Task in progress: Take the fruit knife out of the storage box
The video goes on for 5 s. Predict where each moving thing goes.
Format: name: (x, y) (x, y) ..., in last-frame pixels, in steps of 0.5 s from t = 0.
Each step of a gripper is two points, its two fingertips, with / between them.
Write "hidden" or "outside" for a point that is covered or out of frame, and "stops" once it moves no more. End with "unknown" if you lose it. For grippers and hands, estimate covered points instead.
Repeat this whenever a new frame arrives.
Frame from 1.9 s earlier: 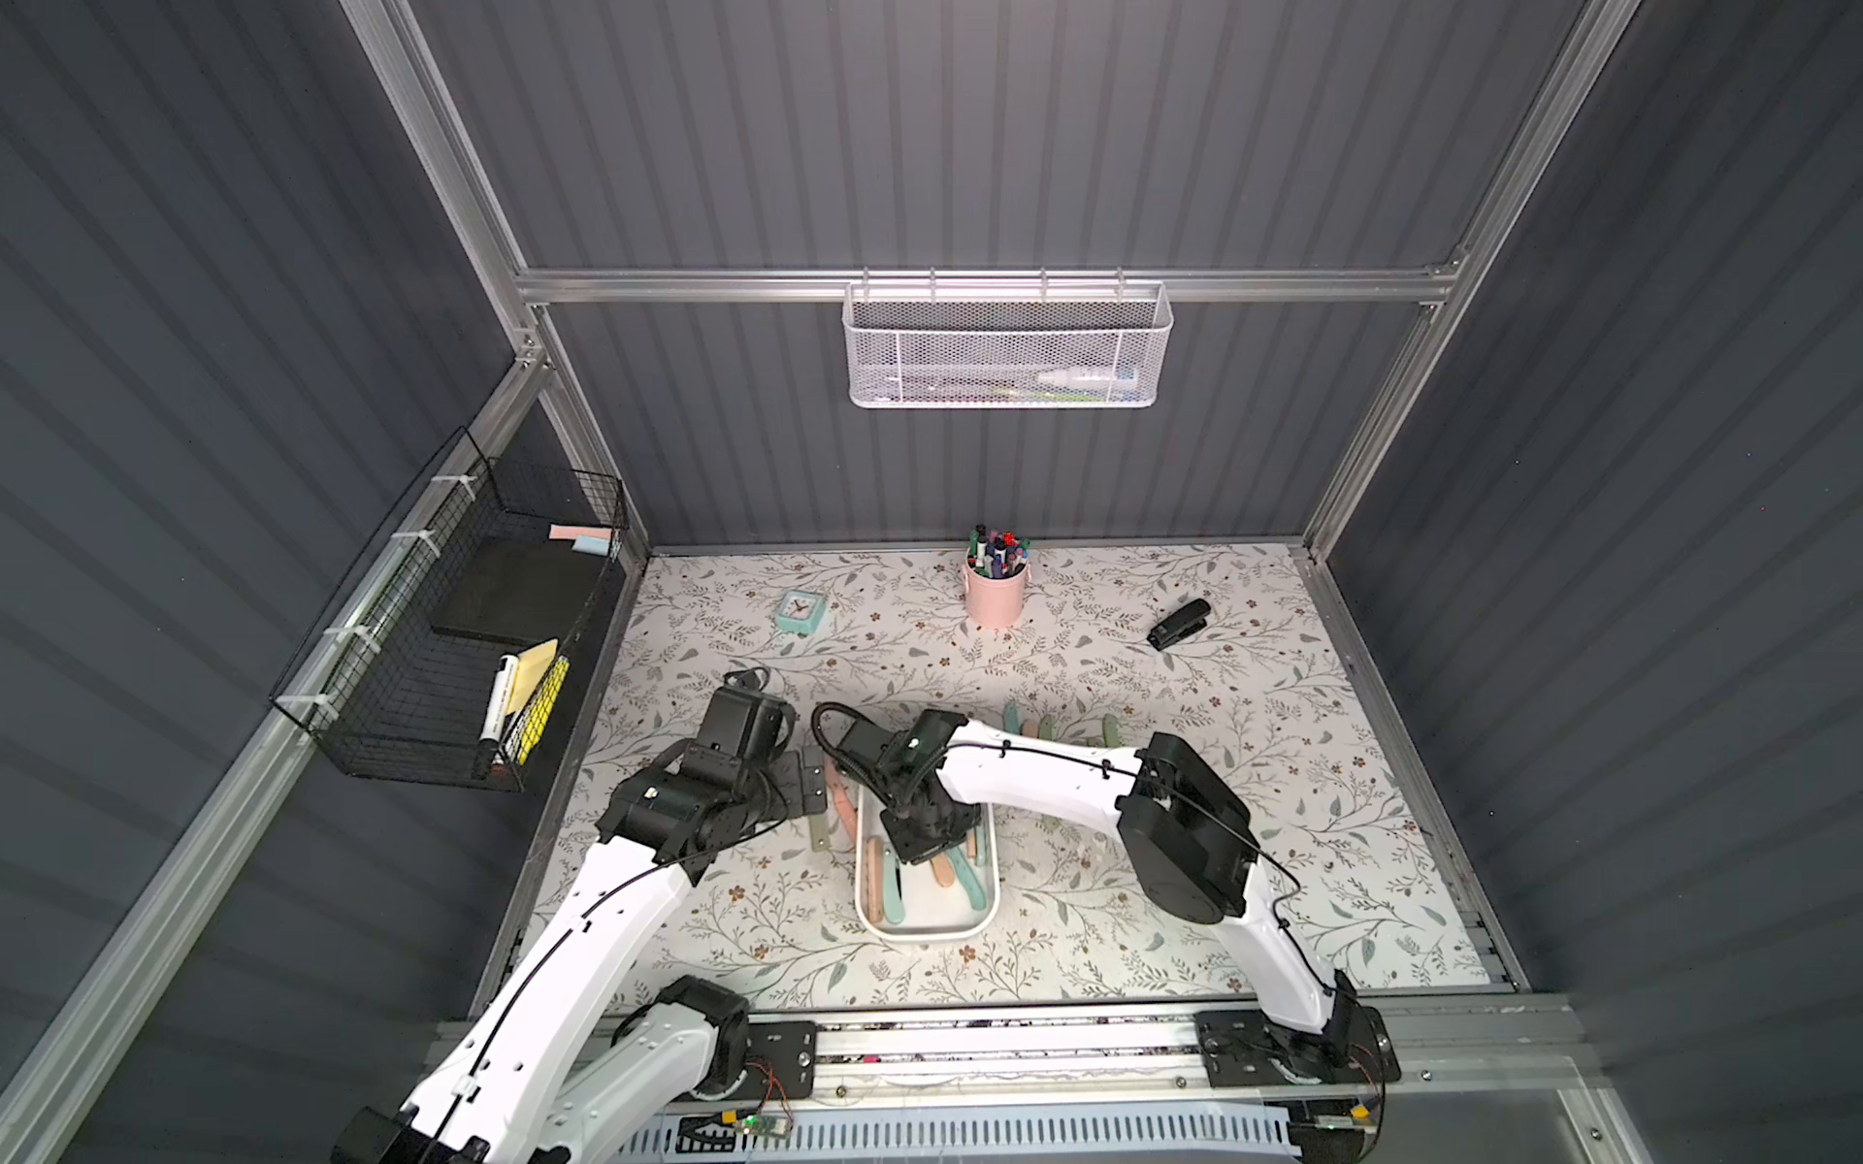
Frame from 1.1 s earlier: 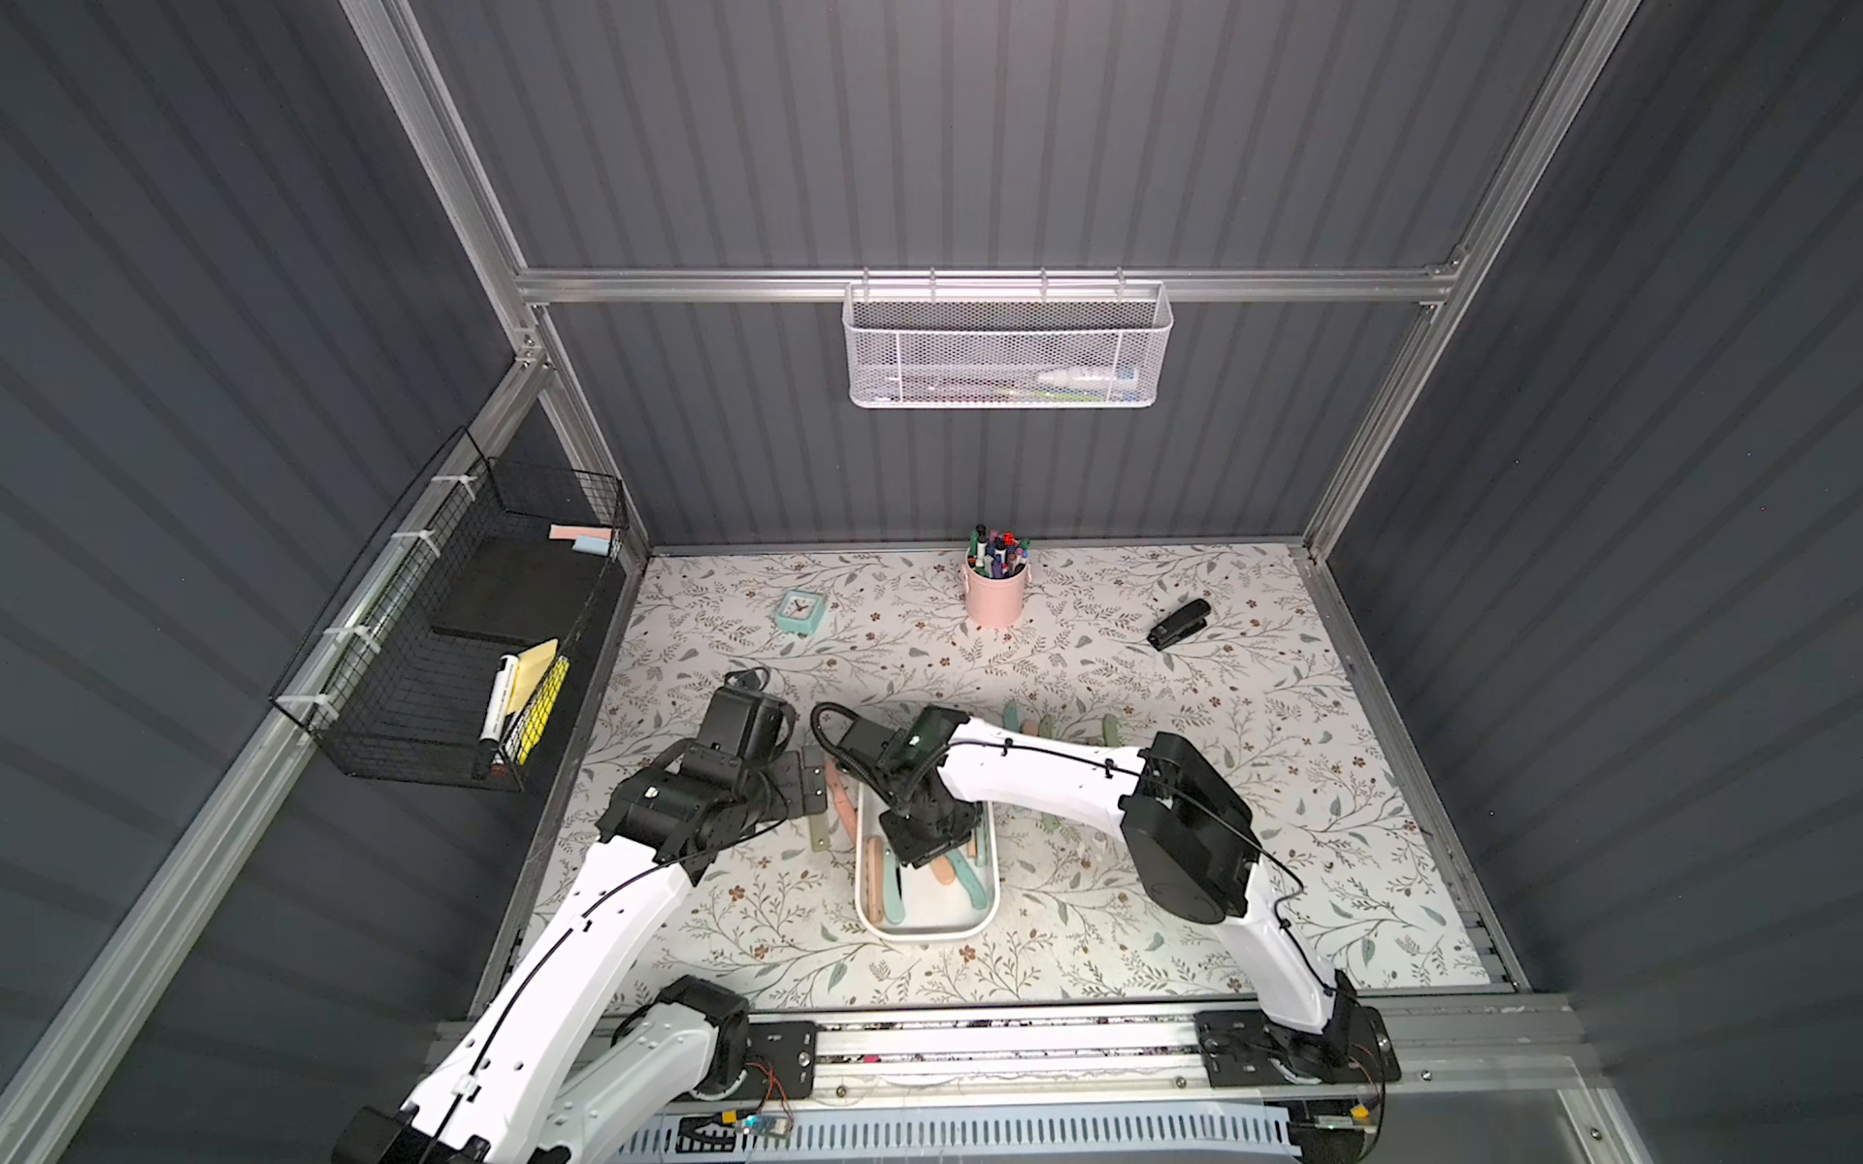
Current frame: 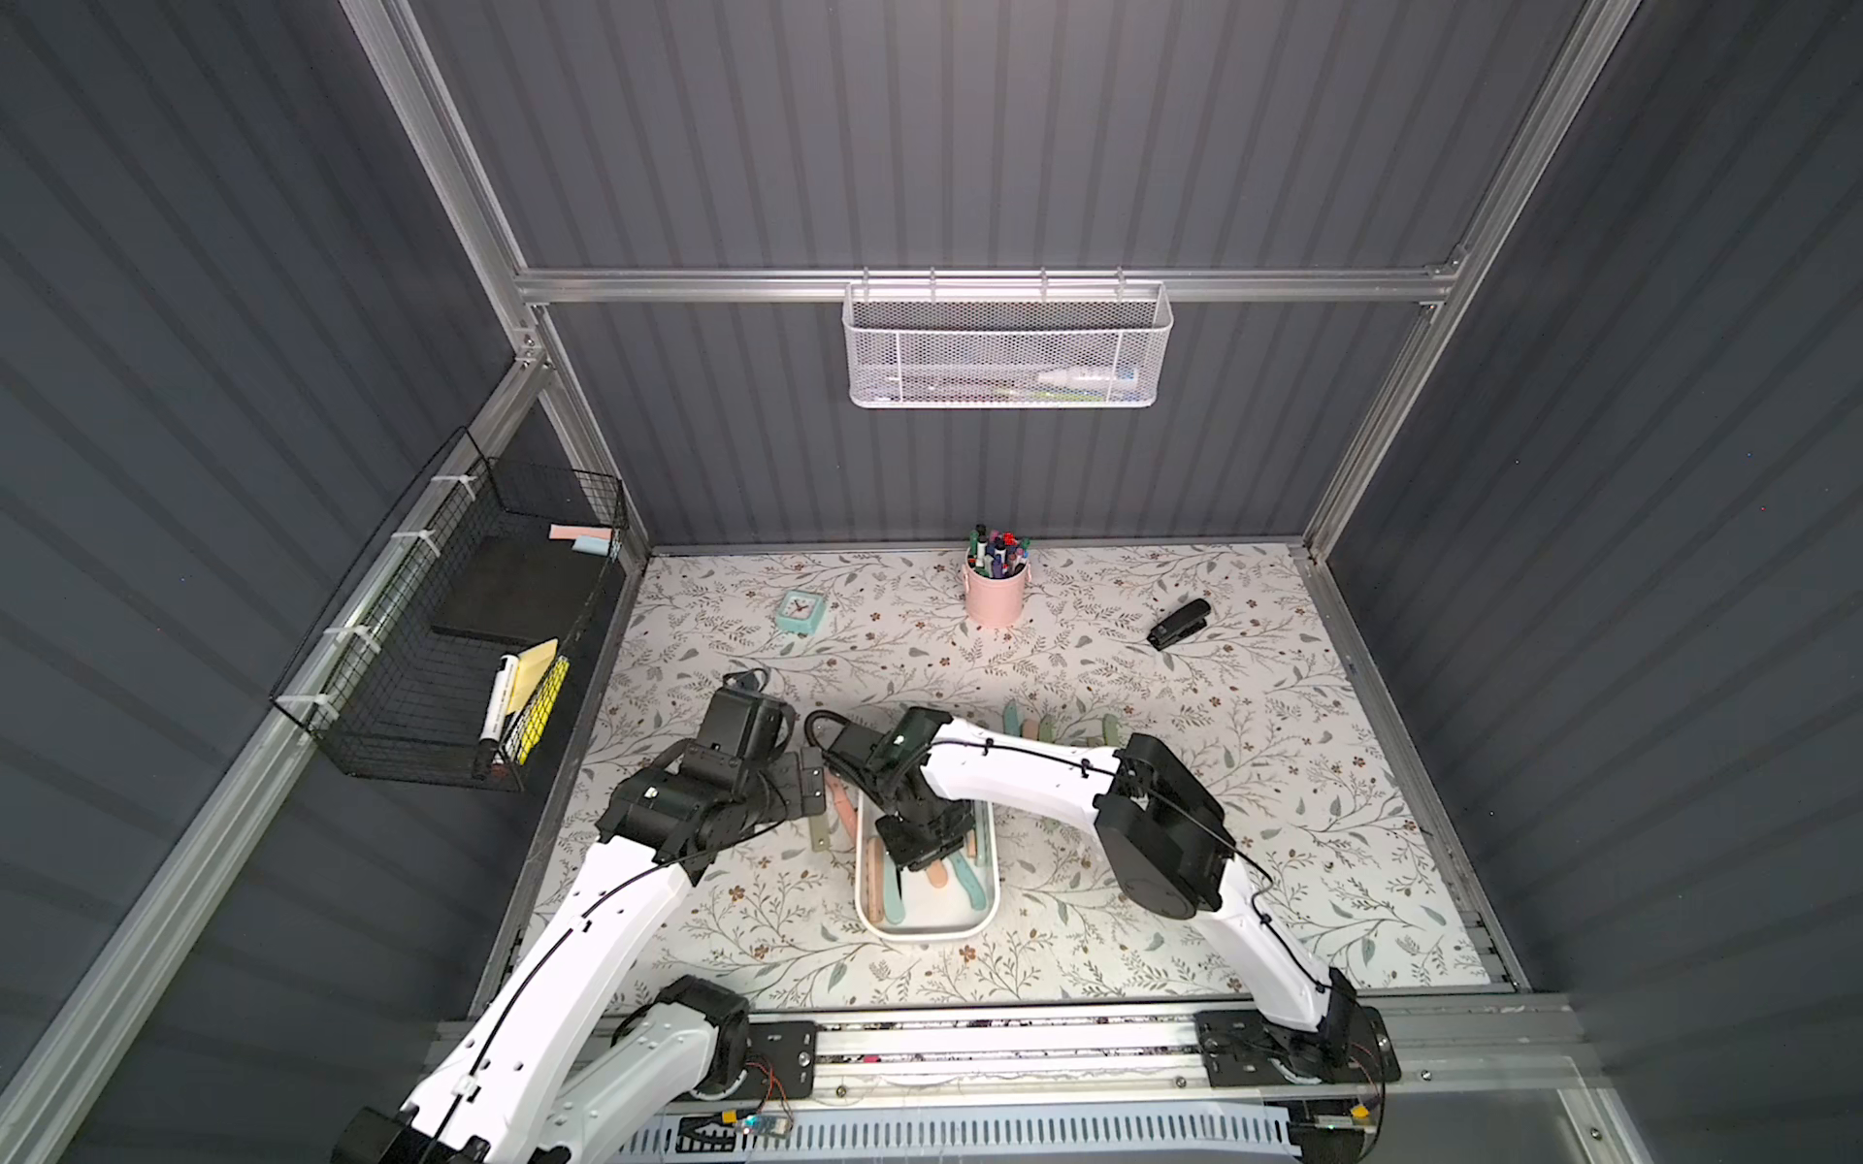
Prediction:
peach fruit knife: (929, 858) (964, 794) (1107, 770) (1140, 782) (1141, 786) (1141, 786) hidden hidden hidden hidden hidden
robot's right gripper: (923, 860)/(936, 853) (957, 784)/(970, 780) (1117, 761)/(1131, 761) (1135, 787)/(1150, 785) (1132, 781)/(1153, 780) (1065, 723)/(1094, 718) (914, 787)/(947, 772) (915, 835)/(945, 821) (918, 845)/(947, 831) (920, 844)/(939, 833) (929, 835)/(934, 832)

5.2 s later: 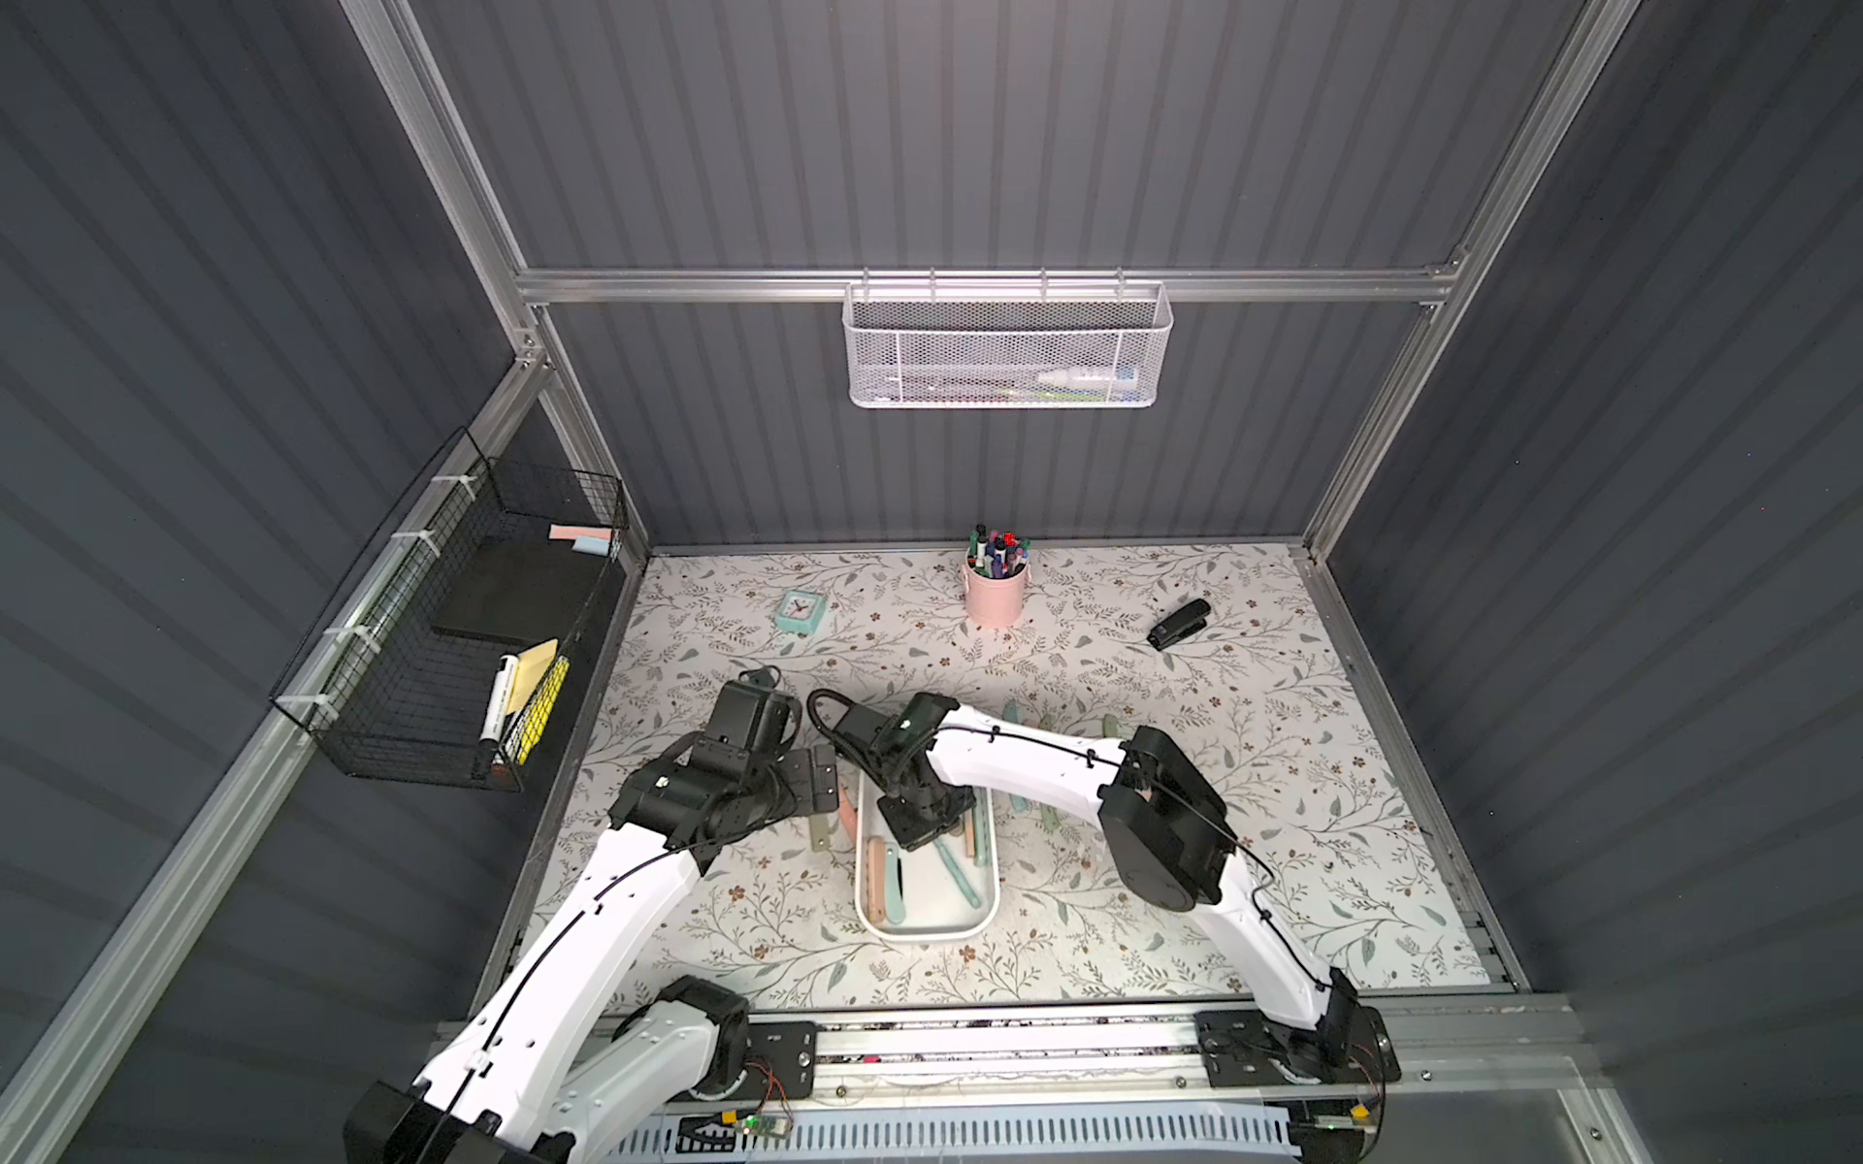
long teal fruit knife: (943, 856) (978, 806) (1112, 765) (1145, 785) (1156, 790) (1170, 794) (1170, 794) hidden hidden hidden hidden
robot's left gripper: (752, 781)/(830, 773) (757, 779)/(835, 771) (829, 785)/(895, 788) (836, 785)/(900, 788) (836, 785)/(900, 789) (828, 784)/(894, 787) (793, 788)/(866, 785) stops
robot's right gripper: (929, 828)/(933, 826) (959, 758)/(963, 758) (1125, 730)/(1128, 731) (1144, 761)/(1147, 761) (1142, 758)/(1159, 762) (1137, 732)/(1159, 737) (987, 764)/(1017, 752) (917, 817)/(946, 797) (928, 829)/(954, 810) (935, 826)/(952, 814) (940, 820)/(953, 812)

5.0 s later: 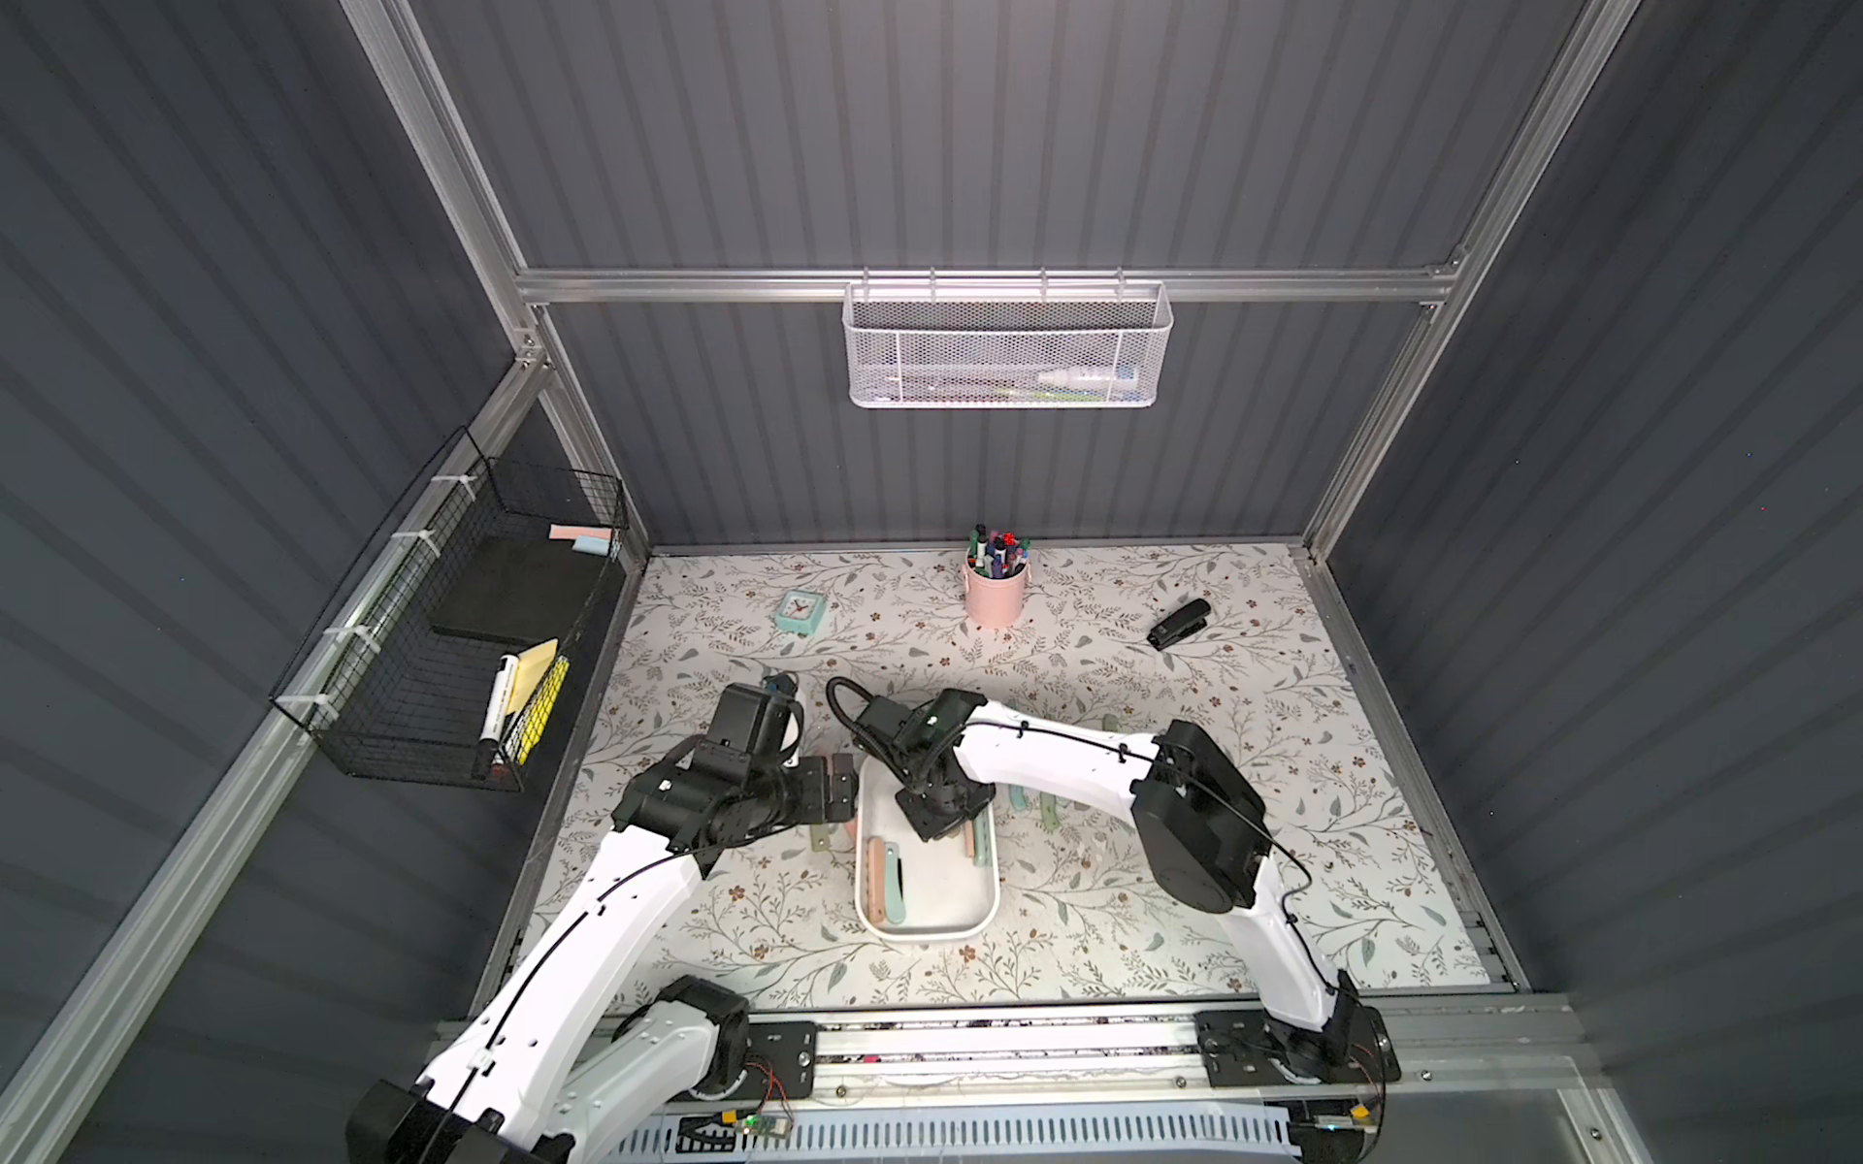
robot's left gripper: (782, 787)/(856, 783) (782, 787)/(856, 783) (782, 787)/(857, 783) (784, 788)/(857, 783) (784, 788)/(857, 783) (784, 787)/(857, 784) (838, 814)/(908, 825) (901, 833)/(963, 852) (926, 829)/(965, 836) (931, 830)/(970, 832) (913, 831)/(962, 833)
robot's right gripper: (940, 818)/(953, 809) (946, 780)/(960, 773) (1094, 748)/(1109, 747) (1185, 792)/(1201, 793) (1177, 804)/(1192, 804) (1168, 775)/(1200, 774) (1142, 761)/(1174, 764) (1130, 768)/(1161, 772) (1125, 772)/(1156, 775) stops

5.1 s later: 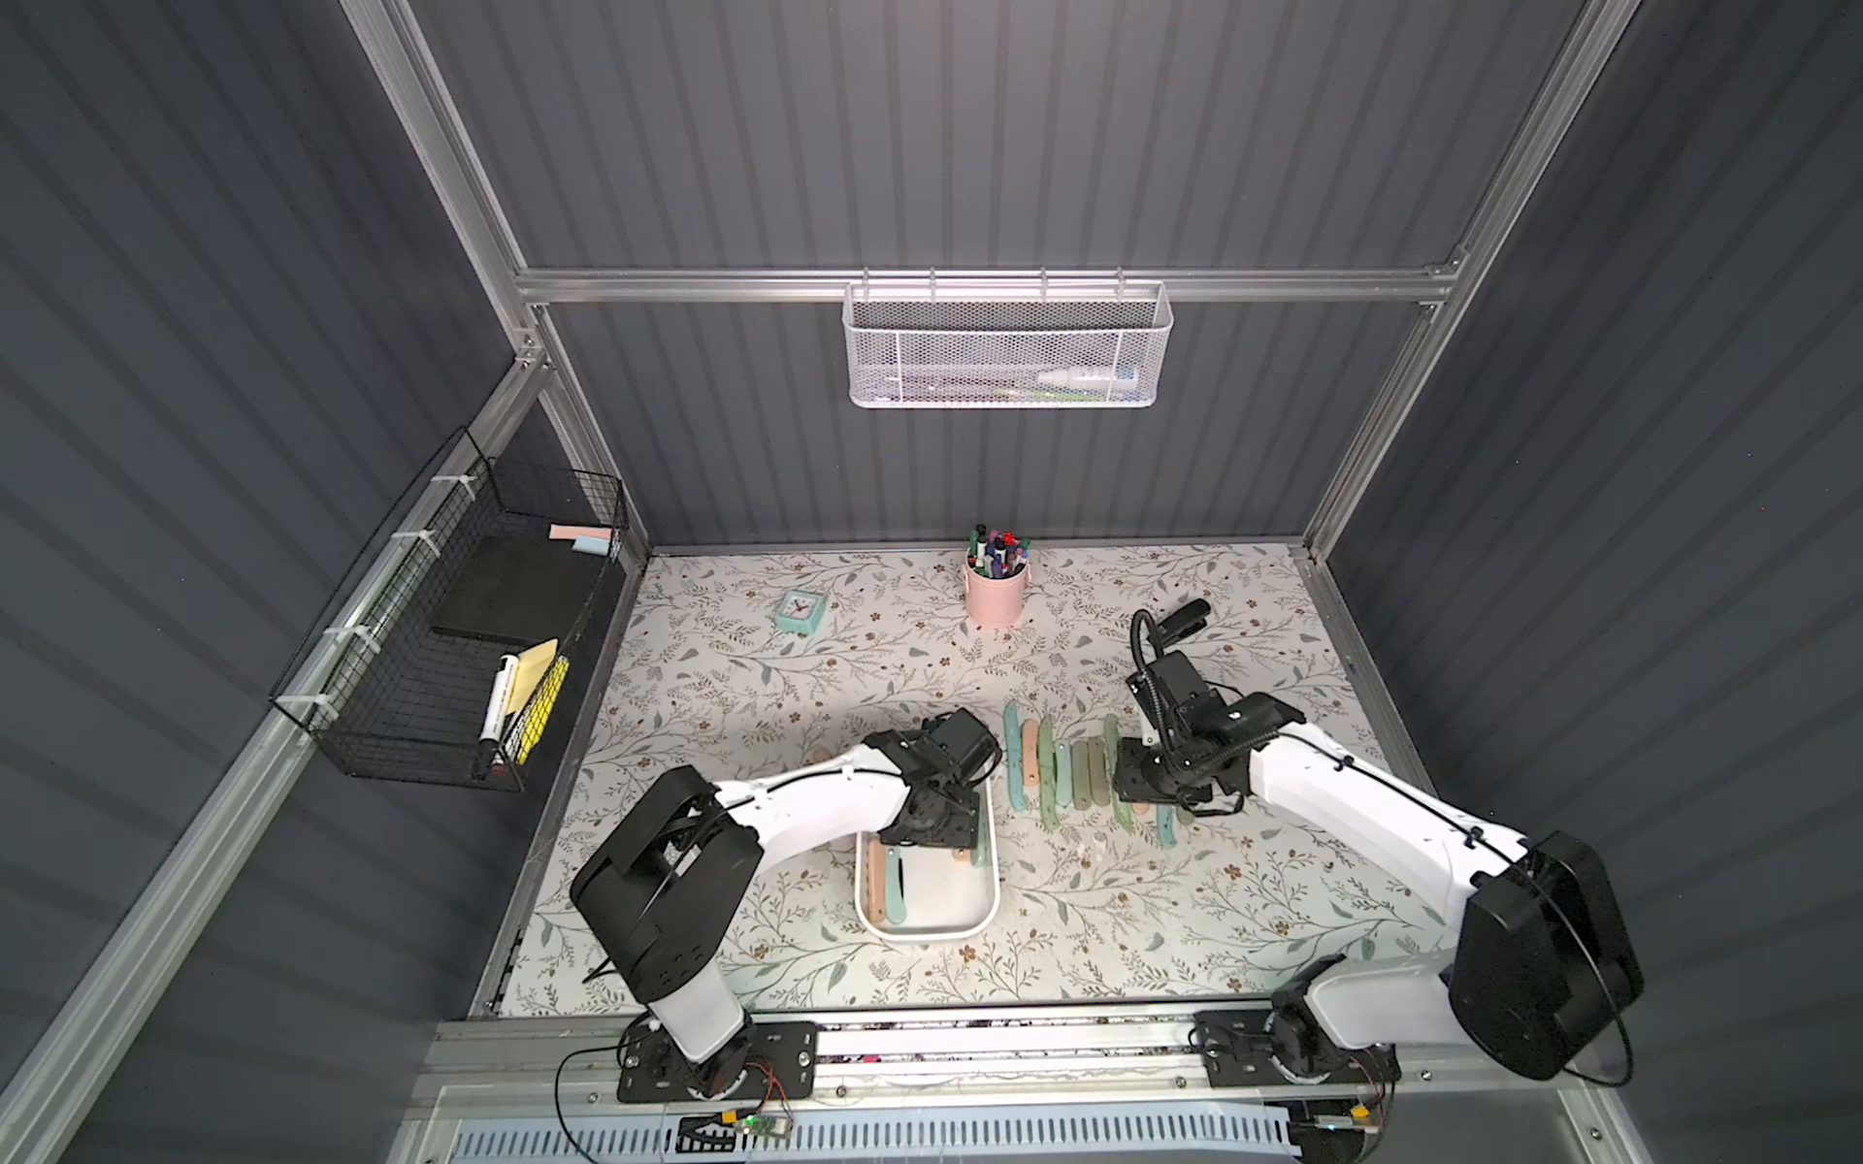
peach fruit knife: (964, 824) (948, 824) (936, 824) (942, 826) (920, 822) (818, 800) (799, 826) (798, 838) stops
robot's left gripper: (915, 828)/(966, 830) (917, 831)/(958, 833) (916, 830)/(959, 833) (935, 826)/(951, 827) (930, 810)/(946, 811) (804, 793)/(821, 790) (789, 841)/(807, 835) (776, 827)/(825, 810) (762, 792)/(836, 776) stops
robot's right gripper: (1116, 780)/(1147, 782) (1114, 777)/(1145, 779) (1111, 778)/(1142, 780) (1111, 779)/(1142, 781) (1111, 779)/(1141, 781) (1107, 776)/(1138, 778) (1105, 778)/(1135, 779) (1091, 782)/(1121, 782) (939, 823)/(974, 810) (875, 890)/(911, 873) (874, 890)/(909, 875)

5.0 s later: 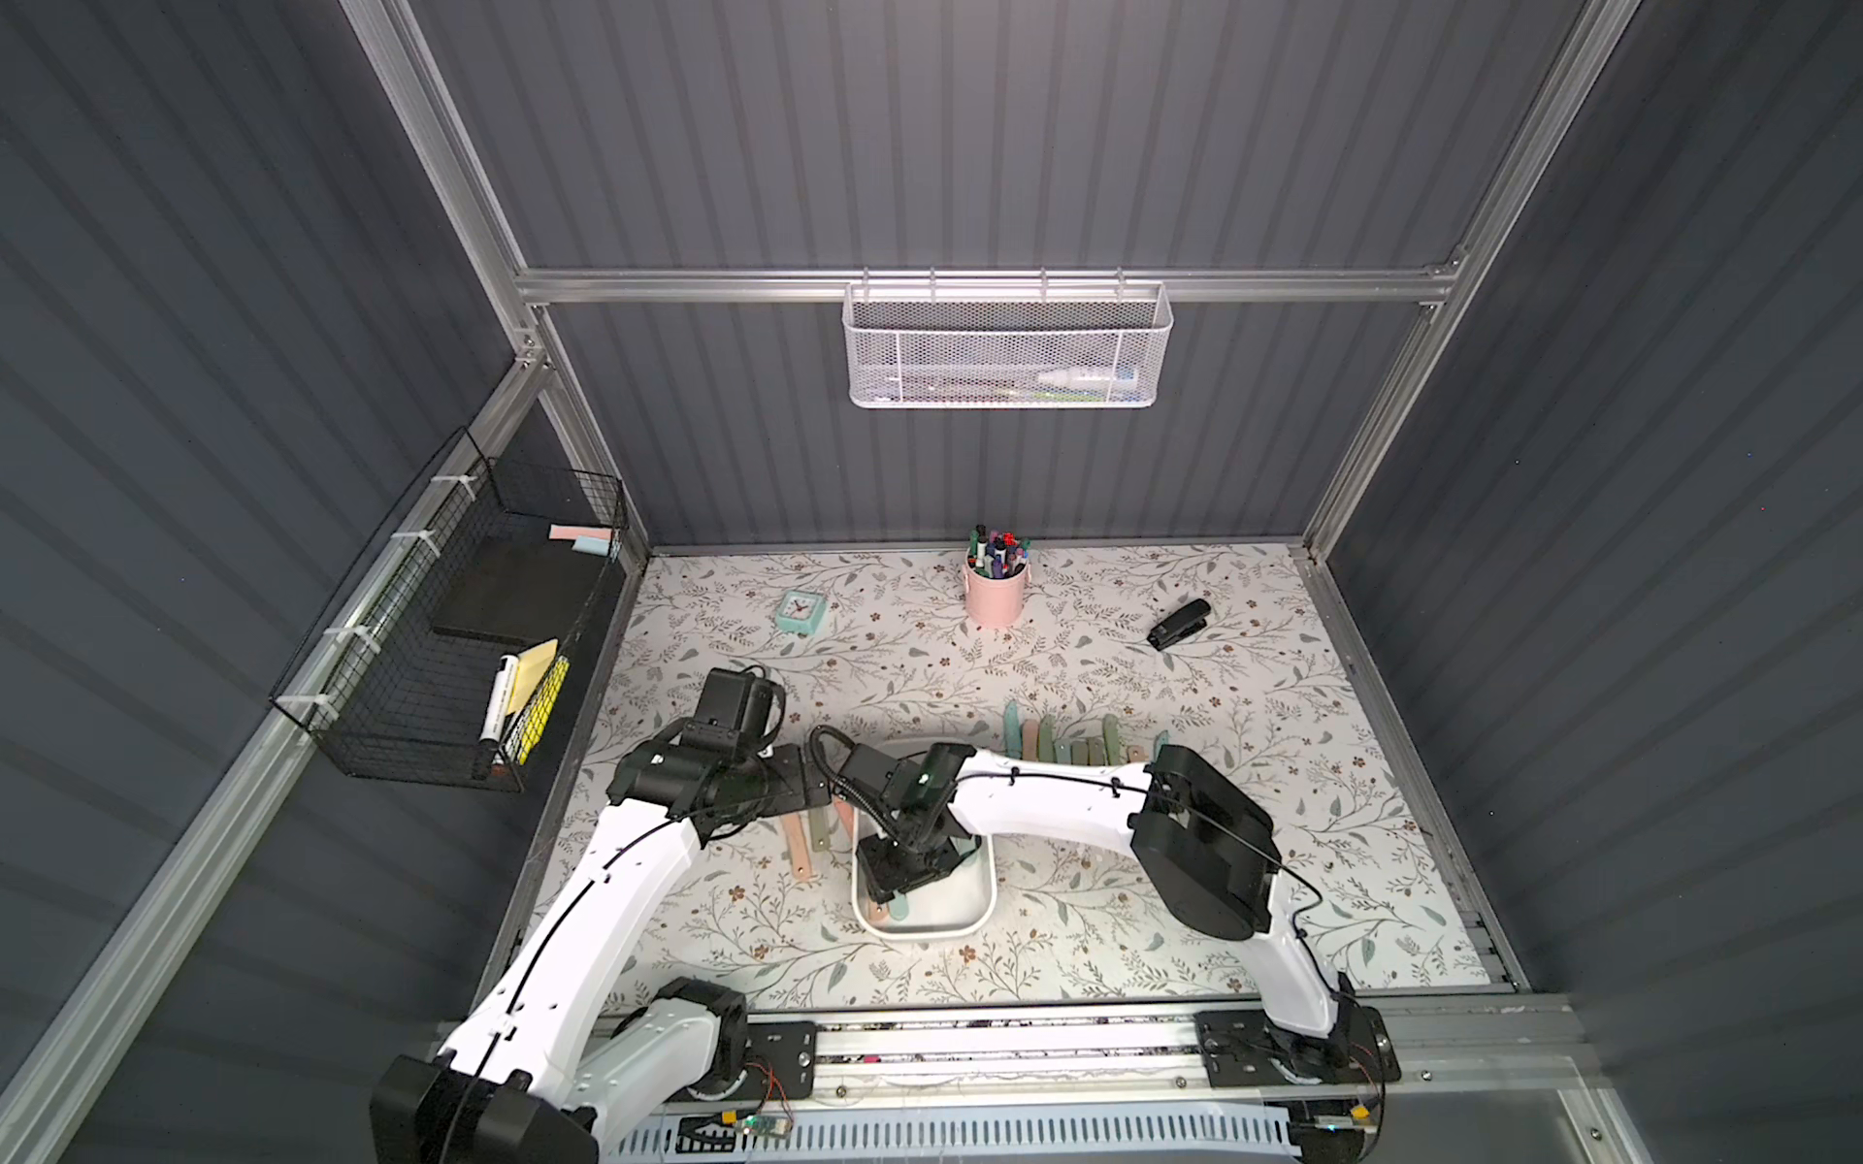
mint fruit knife: (894, 882) (928, 865) (940, 858) (940, 858) (940, 849) (966, 791) (1105, 780) (1198, 783) (1180, 782) stops
robot's right gripper: (874, 890)/(909, 876) (923, 840)/(953, 826) (919, 853)/(948, 839) (926, 863)/(951, 851) (933, 854)/(948, 846) (931, 785)/(947, 780) (1157, 758)/(1173, 762) (1200, 784)/(1216, 787) (1164, 776)/(1179, 778) (1150, 742)/(1180, 746) (1005, 747)/(1040, 741)

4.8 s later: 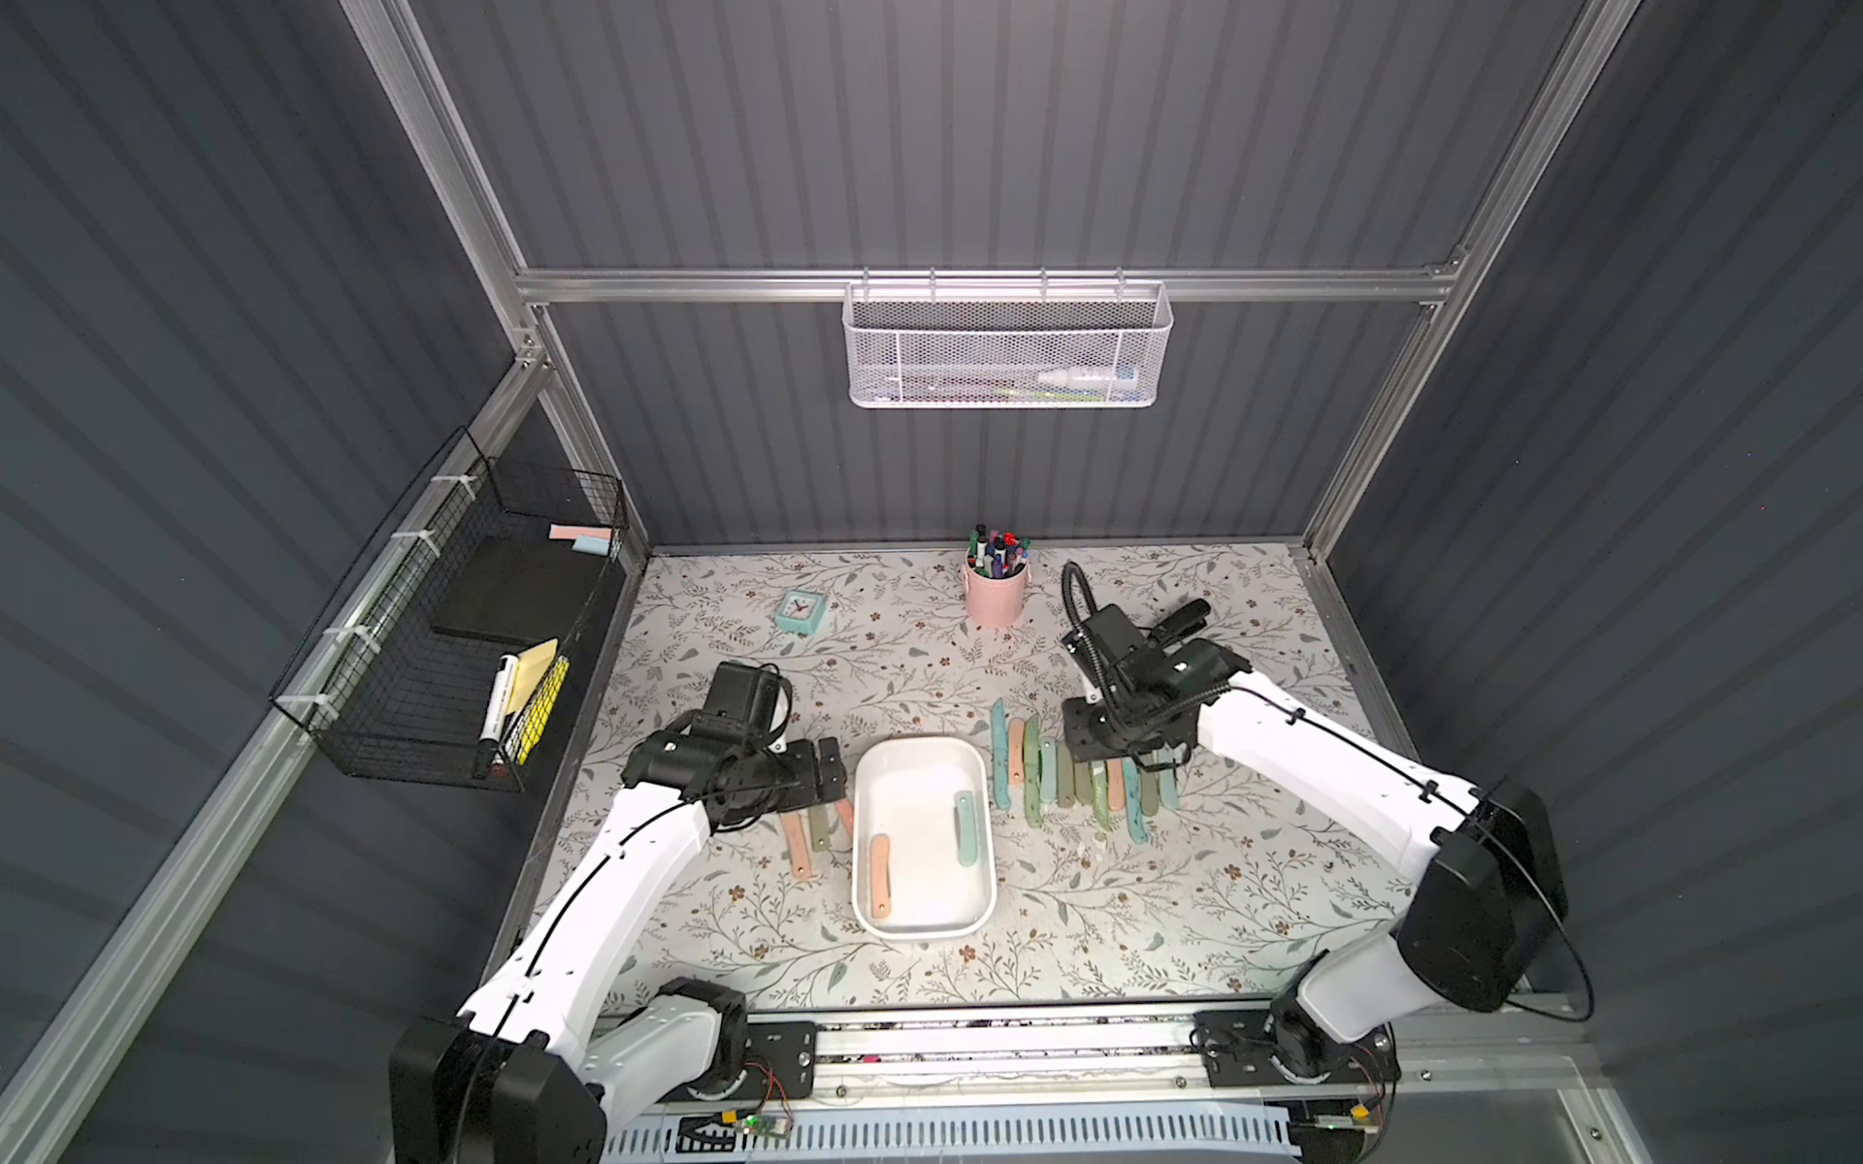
peach fruit knife: (879, 876) (879, 876) (879, 876) (881, 874) (917, 863) (940, 854) (931, 856) (931, 855) (942, 838) (1017, 753) (1181, 760)
robot's right gripper: (1066, 737)/(1098, 733) (926, 805)/(968, 798) (875, 859)/(916, 855) (869, 862)/(900, 858) (918, 838)/(943, 830) (919, 832)/(953, 824) (912, 869)/(948, 861) (923, 855)/(943, 849) (926, 847)/(940, 843) (990, 738)/(1004, 738) (1197, 753)/(1212, 756)

